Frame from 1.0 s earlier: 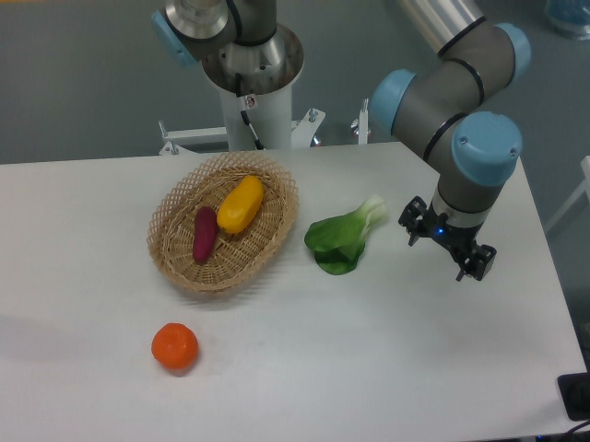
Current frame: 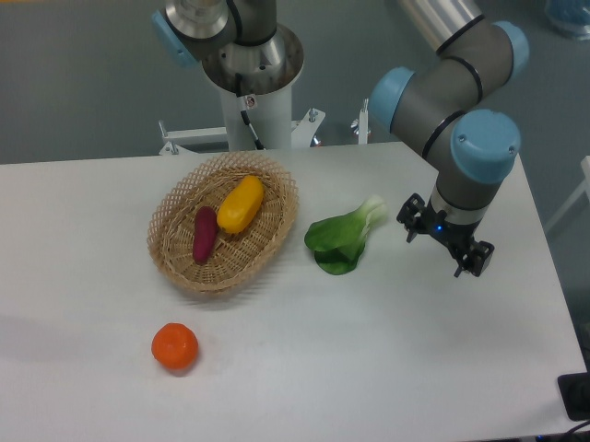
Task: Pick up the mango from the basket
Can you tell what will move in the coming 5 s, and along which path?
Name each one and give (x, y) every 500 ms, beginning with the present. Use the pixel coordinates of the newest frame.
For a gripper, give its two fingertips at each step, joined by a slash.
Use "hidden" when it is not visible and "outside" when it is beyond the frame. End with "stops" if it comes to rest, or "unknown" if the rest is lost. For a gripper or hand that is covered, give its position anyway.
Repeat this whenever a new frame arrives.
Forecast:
yellow mango: (241, 204) (241, 204) (241, 204) (241, 204) (241, 204) (240, 205) (239, 207) (238, 208) (237, 212) (243, 222) (269, 235)
gripper: (458, 273)/(413, 242) (454, 253)/(410, 224) (404, 240)/(365, 209) (339, 232)/(299, 202) (282, 224)/(242, 196) (262, 212)/(224, 185) (258, 215)/(221, 188) (256, 222)/(221, 195) (250, 222)/(227, 206) (249, 225)/(233, 214) (275, 241)/(257, 230)

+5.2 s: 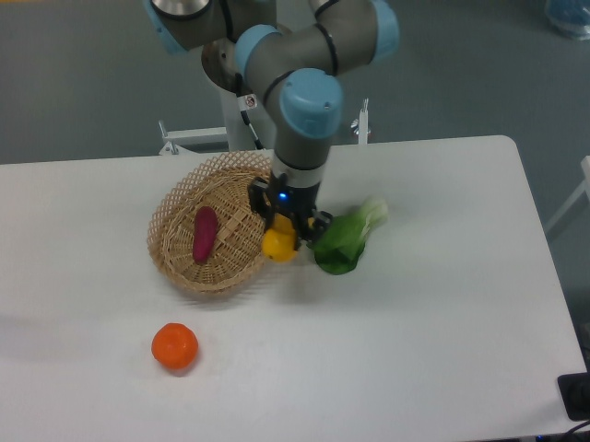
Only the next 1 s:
yellow mango: (281, 239) (336, 253) (372, 267)
gripper: (294, 242)/(275, 232) (354, 255)/(333, 247) (384, 271)/(362, 262)

